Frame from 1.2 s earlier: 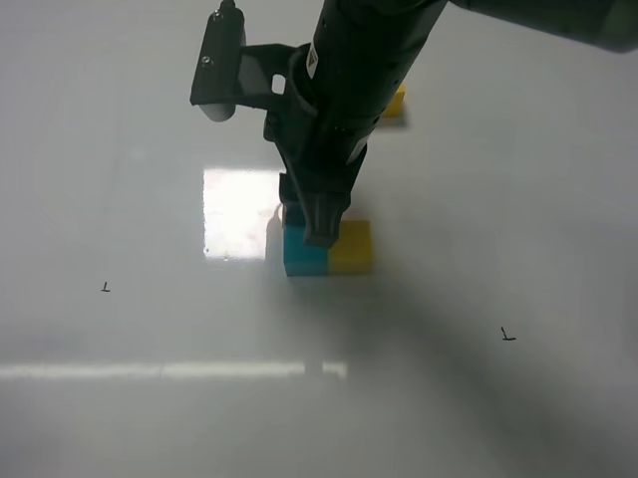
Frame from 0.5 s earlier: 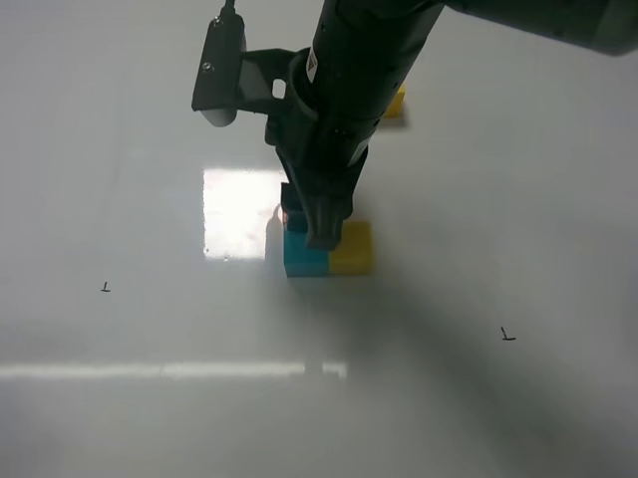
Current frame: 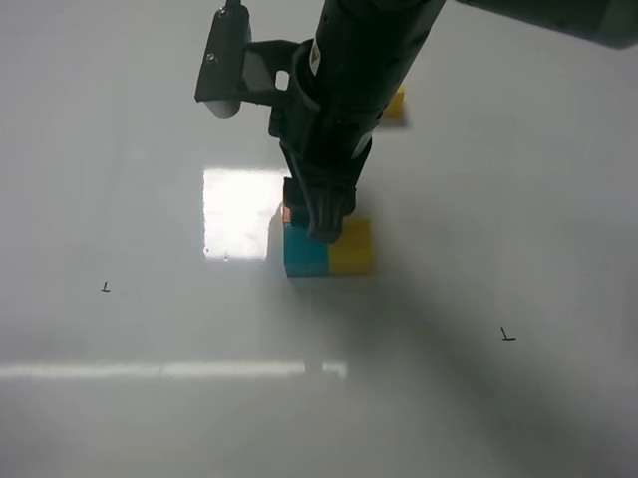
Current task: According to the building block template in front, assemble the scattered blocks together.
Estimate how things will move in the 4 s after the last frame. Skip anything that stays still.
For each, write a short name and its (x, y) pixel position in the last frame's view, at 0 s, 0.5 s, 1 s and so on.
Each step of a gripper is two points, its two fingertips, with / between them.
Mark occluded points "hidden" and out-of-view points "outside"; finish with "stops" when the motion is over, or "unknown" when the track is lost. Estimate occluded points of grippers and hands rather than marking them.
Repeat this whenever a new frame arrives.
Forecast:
black robot gripper: (300, 224)/(294, 183) (369, 168)/(363, 127) (437, 112)/(433, 72) (520, 78)/(517, 38) (623, 122)/(627, 79) outside outside outside outside

